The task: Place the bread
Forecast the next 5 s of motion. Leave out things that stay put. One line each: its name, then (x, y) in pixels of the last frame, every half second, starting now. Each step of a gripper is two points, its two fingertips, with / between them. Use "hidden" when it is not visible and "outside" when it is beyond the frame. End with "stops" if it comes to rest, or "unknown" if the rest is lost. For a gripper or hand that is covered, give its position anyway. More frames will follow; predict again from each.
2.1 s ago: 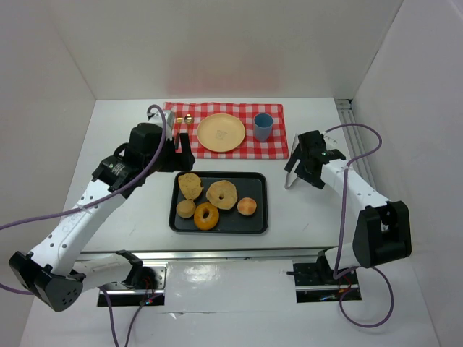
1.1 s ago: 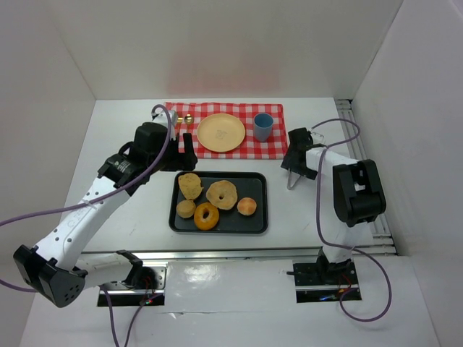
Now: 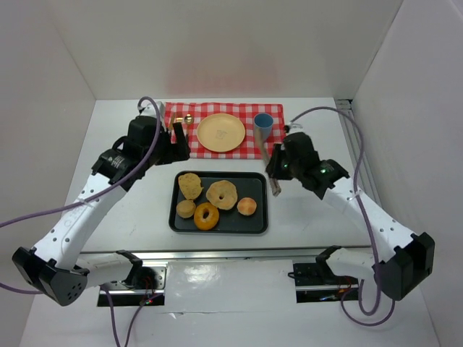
metal tongs: (266, 160) (240, 173) (218, 182) (215, 180) (215, 175) (224, 154) (238, 127) (241, 127) (239, 124) (239, 111) (220, 185)
bread slice: (190, 186) (190, 186) (190, 186) (190, 186) (188, 183) (198, 159) (214, 125) (218, 127) stops
robot's left gripper: (164, 152)/(189, 149) (150, 155)/(174, 146) (146, 155)/(170, 146) (145, 157)/(169, 147) (144, 157)/(168, 148) (140, 157)/(164, 147) (140, 160)/(163, 150) (160, 188)/(181, 184) (170, 207)/(190, 204) (165, 209)/(186, 204) (144, 200)/(166, 190)
robot's right gripper: (267, 169)/(273, 170) (225, 191)/(233, 189) (222, 183)/(232, 181) (218, 184)/(227, 181) (218, 176)/(223, 175) (234, 151)/(238, 150) (244, 125)/(249, 126) (242, 130)/(247, 130) (242, 126)/(248, 127) (244, 116)/(251, 116) (228, 190)/(235, 187)

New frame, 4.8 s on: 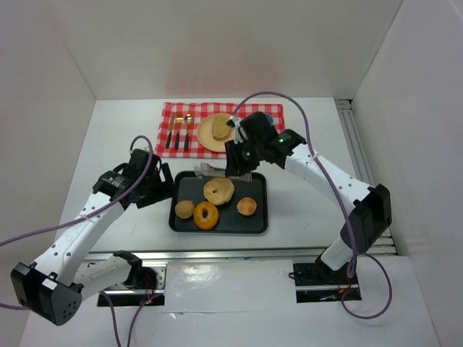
metal tongs: (221, 173) (218, 202) (211, 202) (209, 200) (210, 192) (231, 147) (242, 132) (250, 136) (294, 106) (312, 128) (310, 134)
small round tan bread: (184, 210) (184, 210) (182, 210) (182, 210) (184, 200) (209, 143) (227, 128) (228, 140) stops
robot's left gripper: (154, 201)/(176, 193) (142, 200)/(163, 190) (143, 200)/(164, 189) (143, 200)/(164, 189) (144, 198)/(165, 187) (146, 196)/(166, 185) (147, 194)/(167, 183) (149, 193)/(170, 183) (149, 181)/(170, 172) (145, 175)/(168, 167) (145, 174)/(169, 165)
robot's right gripper: (227, 174)/(234, 171) (224, 202)/(230, 198) (218, 202)/(225, 197) (213, 199)/(219, 194) (214, 190)/(218, 187) (237, 147)/(243, 145) (246, 139)/(252, 139) (242, 142)/(254, 141) (286, 109)/(300, 112) (312, 127)/(324, 132) (304, 117)/(324, 126)

